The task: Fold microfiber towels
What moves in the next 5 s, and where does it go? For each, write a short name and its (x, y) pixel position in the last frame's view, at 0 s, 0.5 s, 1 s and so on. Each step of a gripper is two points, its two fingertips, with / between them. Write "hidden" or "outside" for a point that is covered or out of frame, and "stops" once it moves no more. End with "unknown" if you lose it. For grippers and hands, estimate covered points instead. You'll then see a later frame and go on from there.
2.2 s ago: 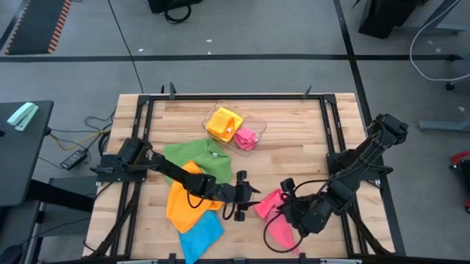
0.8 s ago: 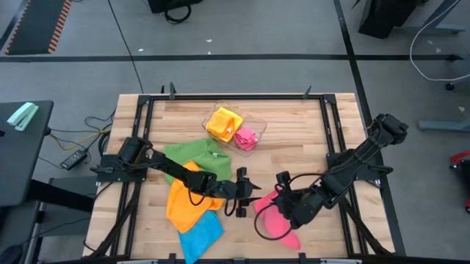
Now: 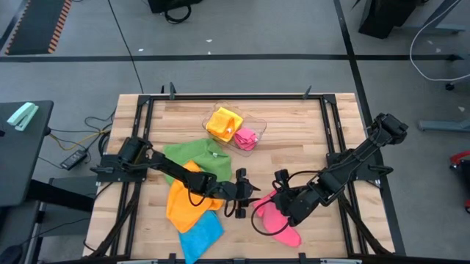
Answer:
robot's left gripper: (260, 190)/(260, 199) (260, 190)/(260, 199) (260, 191)/(260, 198) (257, 192)/(257, 199) (254, 195)/(253, 204) (259, 197)/(258, 206) (259, 205)/(257, 212) (259, 205)/(258, 211) (255, 204)/(255, 210) (254, 204)/(253, 211) (252, 200)/(250, 208)

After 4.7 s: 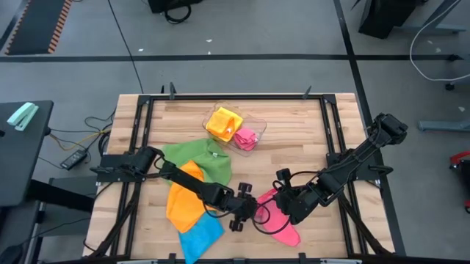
pink microfiber towel: (276, 217) (276, 217) (276, 217) (276, 216) (276, 215) (279, 238) (280, 254) (285, 254) (285, 244) (272, 222) (271, 211)
robot's left gripper: (254, 204)/(252, 213) (252, 199)/(250, 206) (251, 201)/(251, 202) (250, 202)/(249, 202) (248, 205)/(248, 205) (248, 233)/(248, 233) (245, 245)/(245, 245) outside (245, 254)/(245, 254) (238, 225)/(238, 225) (231, 212)/(231, 212)
robot's right gripper: (272, 198)/(272, 197) (272, 198)/(272, 197) (272, 198)/(271, 197) (272, 199)/(272, 198) (282, 208)/(281, 207) (304, 245)/(304, 244) (313, 254)/(313, 253) (321, 261)/(320, 260) (294, 216)/(294, 215) (277, 185)/(276, 184) (271, 172)/(271, 172)

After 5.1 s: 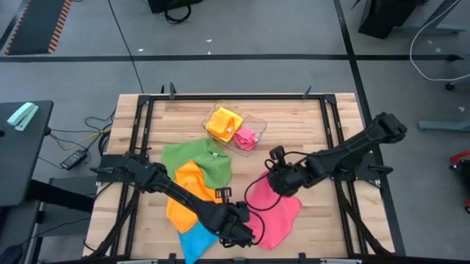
pink microfiber towel: (271, 210) (267, 203) (263, 197) (260, 193) (261, 195) stops
robot's left gripper: (230, 210)/(230, 211) (227, 197)/(227, 198) (214, 179)/(214, 179) (224, 189)/(224, 190) (237, 203)/(237, 204) (241, 216)/(241, 218) (243, 221)/(243, 222) (243, 223)/(243, 224) (243, 223)/(243, 224) (243, 221)/(243, 226) (242, 224)/(242, 229)
robot's right gripper: (270, 169)/(270, 169) (261, 156)/(261, 156) (260, 153)/(260, 153) (263, 158)/(262, 158) (271, 169)/(271, 168) (281, 177)/(280, 177) (286, 182)/(286, 181) (290, 182)/(290, 182) (294, 190)/(293, 186) (301, 191)/(298, 183) (289, 206)/(286, 198)

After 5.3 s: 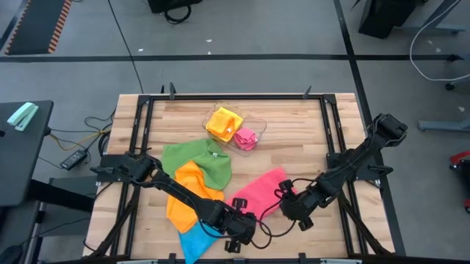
pink microfiber towel: (261, 198) (261, 197) (265, 187) (269, 180) (269, 179) (269, 179) (269, 179) (270, 180) (272, 194) (274, 204) (274, 204)
robot's left gripper: (246, 225)/(246, 228) (241, 202)/(241, 205) (239, 208)/(239, 211) (240, 209)/(240, 211) (241, 209)/(241, 212) (241, 209)/(241, 212) (242, 209)/(242, 212) (242, 209)/(242, 213) stops
robot's right gripper: (284, 214)/(280, 207) (283, 208)/(280, 200) (284, 184)/(283, 177) (290, 173)/(291, 165) (277, 205)/(275, 196) (275, 215)/(272, 203) (270, 216)/(268, 204) (270, 211)/(269, 209) (276, 227)/(276, 227) (281, 230)/(281, 230) (282, 213)/(282, 213)

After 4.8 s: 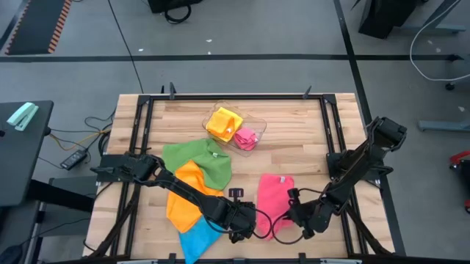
pink microfiber towel: (274, 205) (275, 202) (276, 199) stops
robot's left gripper: (245, 210)/(245, 214) (245, 211)/(245, 214) (246, 211)/(246, 214) (250, 213)/(250, 216) (267, 214)/(267, 226) (271, 213)/(272, 225) (271, 207)/(273, 218) (269, 210)/(269, 211) (267, 202)/(269, 208) (266, 197)/(267, 202) (266, 198)/(268, 206)
robot's right gripper: (282, 218)/(282, 217) (282, 208)/(282, 208) (282, 202)/(282, 202) (283, 206)/(282, 200) (283, 207)/(282, 198) (283, 207)/(282, 198) (282, 207)/(282, 198) (283, 207)/(282, 198) (284, 206)/(283, 198) (286, 211)/(283, 200) (279, 216)/(276, 205)

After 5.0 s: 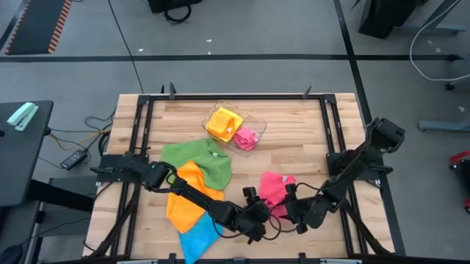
pink microfiber towel: (276, 196) (277, 196) (277, 196) (277, 196) (276, 196) (276, 196) (276, 196) (276, 194) (277, 190) (277, 179) (276, 169)
robot's left gripper: (266, 198)/(268, 206) (266, 186)/(268, 197) (267, 182)/(269, 190) (268, 194)/(268, 200) (260, 196)/(260, 201) (254, 204)/(254, 208) stops
robot's right gripper: (279, 216)/(276, 205) (277, 213)/(275, 203) (279, 211)/(277, 200) (282, 209)/(281, 198) (298, 197)/(297, 186) (292, 184)/(293, 174) (285, 181)/(285, 171) (286, 180)/(286, 173) (286, 176)/(286, 176) (283, 159)/(283, 158) (282, 162)/(282, 162)

